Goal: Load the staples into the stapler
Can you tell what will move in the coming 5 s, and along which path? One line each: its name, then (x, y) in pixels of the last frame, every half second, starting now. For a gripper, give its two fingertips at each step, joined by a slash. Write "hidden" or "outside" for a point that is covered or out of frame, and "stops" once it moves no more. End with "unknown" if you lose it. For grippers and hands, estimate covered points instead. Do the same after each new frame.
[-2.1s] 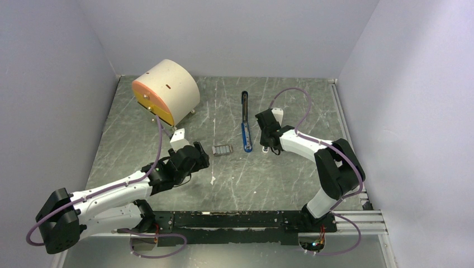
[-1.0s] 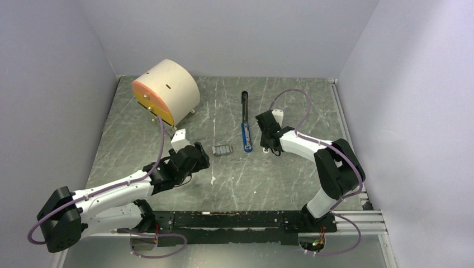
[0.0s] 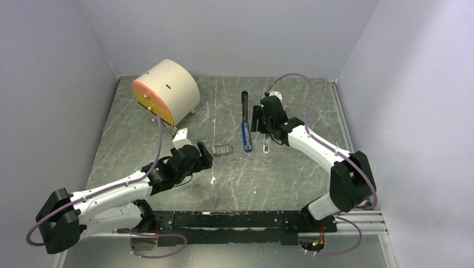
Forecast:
dark blue stapler: (246, 122) (246, 122) (246, 123) (247, 127) (250, 136) (250, 142) (252, 145) (253, 147) (253, 153) (257, 157) (261, 158)
robot's left gripper: (195, 160)/(211, 156) (206, 158)/(224, 156) (211, 158)/(227, 158) (218, 158)/(232, 158) (229, 160)/(237, 159) (243, 162)/(246, 161) (249, 164)/(250, 164) (249, 164)/(250, 164) (251, 164)/(251, 164) (253, 164)/(253, 164) (258, 166)/(259, 166)
robot's right gripper: (253, 125)/(266, 126) (239, 100)/(255, 100) (240, 97)/(251, 96) (244, 96)/(250, 95) (249, 105)/(254, 105) (250, 112)/(256, 112) (251, 114)/(256, 114) (252, 119)/(258, 120) (252, 126)/(258, 126) (255, 130)/(261, 130) (258, 136)/(264, 137)

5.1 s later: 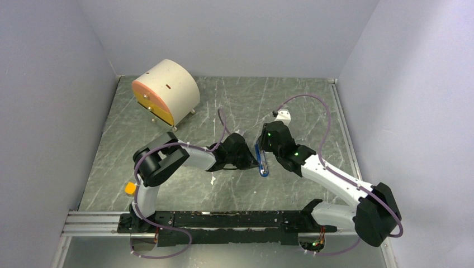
dark blue stapler: (261, 158) (264, 159) (263, 160) hidden hidden (259, 154) (258, 153) (256, 150) (245, 137) (241, 133) (241, 133)
robot's left gripper: (259, 166)/(259, 166) (260, 166)/(261, 166) (259, 165)/(260, 165) (255, 167)/(257, 167) (238, 159)/(241, 158) (226, 159)/(230, 158) (219, 158)/(222, 157) (217, 162)/(220, 161) (219, 163)/(222, 162) (217, 163)/(225, 161) (220, 165)/(228, 164)
robot's right gripper: (260, 138)/(266, 139) (263, 149)/(269, 149) (262, 162)/(268, 162) (261, 167)/(267, 167) (258, 164)/(264, 164) (254, 157)/(266, 157) (254, 159)/(269, 159) (255, 157)/(262, 158) (245, 145)/(251, 145) (234, 134)/(247, 134) (256, 116)/(272, 116)

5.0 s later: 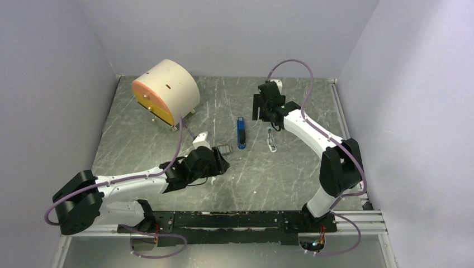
small light blue stapler: (271, 140) (271, 140) (271, 140) (271, 140) (270, 140) (260, 150) (255, 156) stops
robot's left gripper: (220, 166)/(229, 165) (223, 164)/(232, 163) (223, 164)/(232, 164) (222, 165)/(231, 164) (221, 165)/(230, 165) (236, 168)/(245, 167) (249, 171)/(251, 171) (253, 168)/(253, 168) stops
robot's right gripper: (257, 115)/(273, 116) (268, 121)/(284, 122) (265, 133)/(277, 133) (265, 134)/(273, 134) (269, 133)/(273, 133) (258, 144)/(263, 144) (254, 149)/(258, 149) (254, 149)/(258, 150) (253, 151)/(259, 151) (250, 142)/(262, 142) (255, 145)/(260, 145)

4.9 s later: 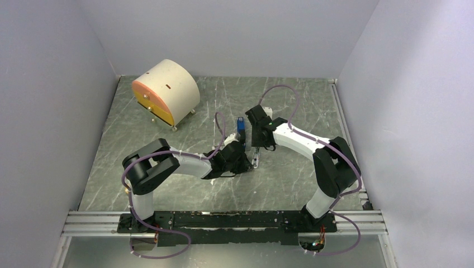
robot's left gripper: (252, 167)/(253, 167) (253, 166)/(254, 166) (253, 166)/(254, 166) (249, 166)/(250, 166) (241, 160)/(242, 160) (234, 159)/(235, 159) stops
robot's right gripper: (256, 145)/(260, 145) (256, 147)/(261, 147) (255, 157)/(259, 157) (255, 163)/(259, 163) (255, 163)/(259, 163) (250, 158)/(261, 157) (256, 158)/(264, 157) (258, 163)/(261, 162) (258, 164)/(261, 164) (257, 161)/(261, 160) (252, 157)/(264, 155)

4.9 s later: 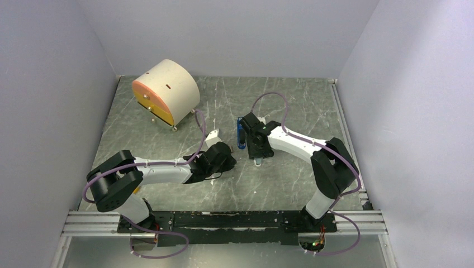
grey tray of staples: (222, 150) (222, 150) (222, 150) (222, 150) (222, 150) (224, 155) (225, 161) stops
robot's left gripper: (235, 162)/(236, 161) (230, 159)/(233, 158) (183, 145)/(201, 137) (165, 164)/(181, 153) (175, 159)/(187, 150) (183, 158)/(191, 153) (188, 160)/(194, 156) (178, 160)/(189, 153) (174, 164)/(185, 156) (157, 141)/(174, 132) (125, 128)/(149, 121)
robot's right gripper: (254, 158)/(263, 156) (248, 150)/(262, 148) (233, 144)/(247, 142) (221, 138)/(228, 137) (221, 143)/(227, 141) (222, 148)/(228, 145) (227, 156)/(231, 154) (219, 147)/(226, 145) (207, 147)/(213, 145) (236, 133)/(252, 129) (295, 115)/(321, 119)

